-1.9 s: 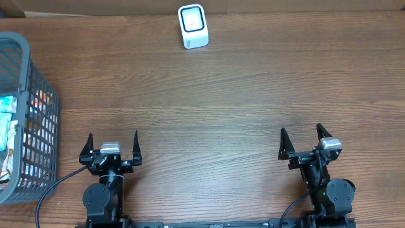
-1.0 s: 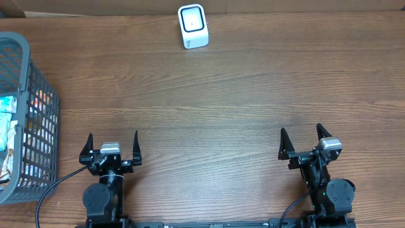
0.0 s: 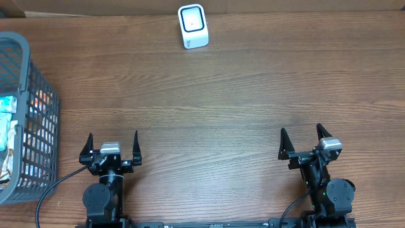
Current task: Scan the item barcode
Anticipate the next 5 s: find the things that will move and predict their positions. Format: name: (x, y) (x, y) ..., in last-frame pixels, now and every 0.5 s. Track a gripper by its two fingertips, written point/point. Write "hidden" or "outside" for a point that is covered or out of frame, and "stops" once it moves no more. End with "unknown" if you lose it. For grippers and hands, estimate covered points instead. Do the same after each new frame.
robot's left gripper: (95, 135)/(131, 134) (95, 135)/(131, 134) (95, 135)/(131, 134) (98, 135)/(134, 134) (100, 136)/(135, 134) (94, 117)/(134, 120) (107, 82)/(143, 83) (37, 100)/(63, 79) outside outside (5, 182)/(23, 158)

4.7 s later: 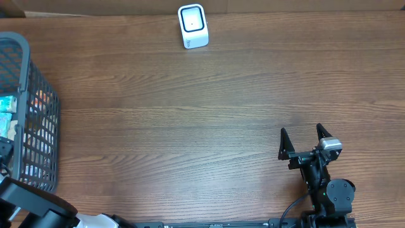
beige and brown snack pouch: (11, 152) (12, 152) (13, 151) (14, 150) (16, 149) (16, 147) (16, 146) (15, 138) (13, 130) (14, 127) (15, 126)
robot's left gripper: outside/(7, 153) (0, 178)/(22, 155) (14, 168)/(24, 159) (17, 161)/(21, 157) (10, 144)/(32, 129) (21, 141)/(31, 135) (29, 139)/(30, 139) outside outside outside/(21, 108) (15, 146)/(43, 128)

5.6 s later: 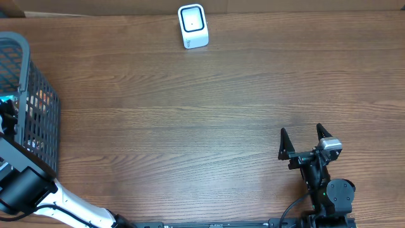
beige and brown snack pouch: (15, 125) (14, 124) hidden (73, 43) (176, 66) (222, 103) (222, 112) (224, 111) (229, 111) (230, 110) (224, 102)
robot's left gripper: (29, 139)/(30, 138) (23, 136)/(24, 136) outside (92, 43)/(93, 42) (193, 70)/(194, 70) (223, 111)/(225, 110) (210, 118)/(237, 110) (228, 112)/(239, 110) (230, 119)/(236, 117) (233, 119)/(233, 119) (237, 82)/(237, 82)

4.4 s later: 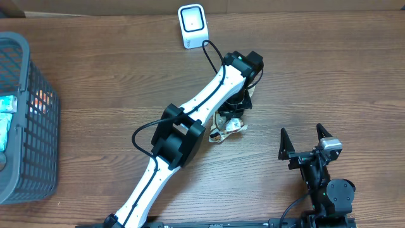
beige and brown snack pouch: (231, 112) (225, 104) (219, 95) (214, 90) (214, 96) (215, 102) stops
robot's left gripper: (232, 118)/(233, 118) (236, 88)/(236, 88) (241, 75)/(241, 75) (217, 99)/(217, 99) (214, 104)/(228, 101) (205, 99)/(231, 93) (129, 42)/(169, 31) outside/(2, 55) outside outside outside

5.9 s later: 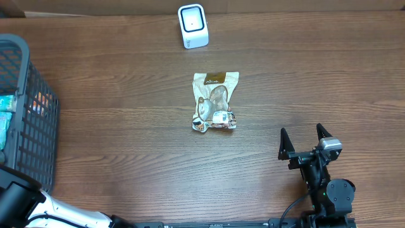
small jar with green lid: (0, 158) (0, 153) (1, 146) (2, 93) (2, 41) (70, 43) (139, 66) (155, 94) (158, 98) stops
robot's left gripper: outside outside outside outside outside (82, 49)/(96, 41) (125, 71)/(142, 70) (147, 100)/(162, 101) (149, 104)/(163, 105) (140, 94)/(170, 95) (97, 48)/(137, 42)

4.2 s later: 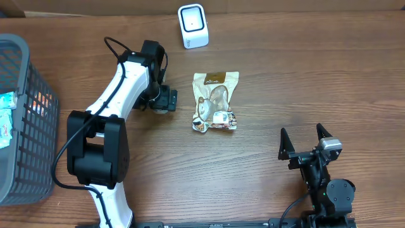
robot's left gripper: (142, 108)/(170, 110) (136, 66)/(169, 68) (38, 63)/(78, 43) outside outside/(4, 85) outside/(14, 90) (15, 122)/(32, 103) (33, 117)/(37, 113) (35, 118)/(35, 118) outside outside

